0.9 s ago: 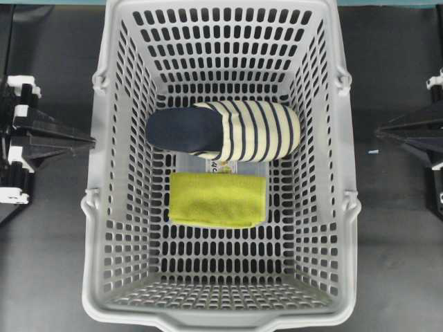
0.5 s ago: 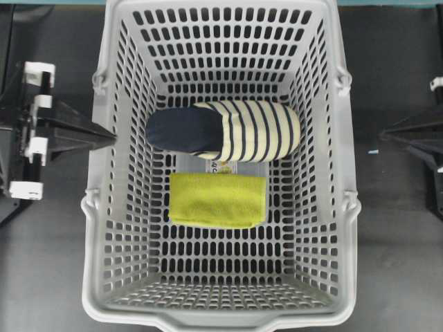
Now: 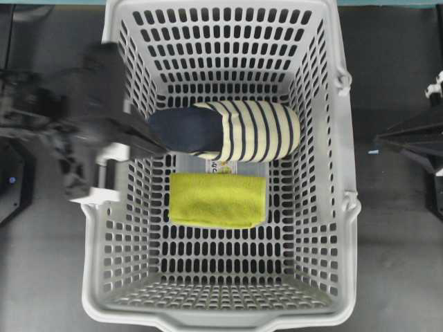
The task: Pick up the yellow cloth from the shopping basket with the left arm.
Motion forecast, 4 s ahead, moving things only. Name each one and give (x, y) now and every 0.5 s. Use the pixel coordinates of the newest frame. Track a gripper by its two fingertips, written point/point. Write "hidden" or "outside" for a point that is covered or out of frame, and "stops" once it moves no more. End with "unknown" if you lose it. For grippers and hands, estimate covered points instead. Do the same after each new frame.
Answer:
yellow cloth: (217, 200) (217, 200) (217, 200) (217, 200) (217, 199) (220, 193) (220, 179) (220, 166) (224, 165)
robot's left gripper: (182, 145)/(181, 150) (213, 156)/(213, 162) (237, 161)/(233, 212) (232, 177)/(227, 224) (228, 195)/(227, 206) (244, 185)/(242, 198) (231, 158)/(229, 174) (236, 149)/(235, 165) (238, 152)/(236, 167)
robot's right gripper: (392, 140)/(391, 130) (395, 164)/(388, 108) (396, 164)/(389, 109) (396, 164)/(388, 109) (395, 164)/(388, 109) (396, 162)/(390, 108) (399, 161)/(391, 107) stops

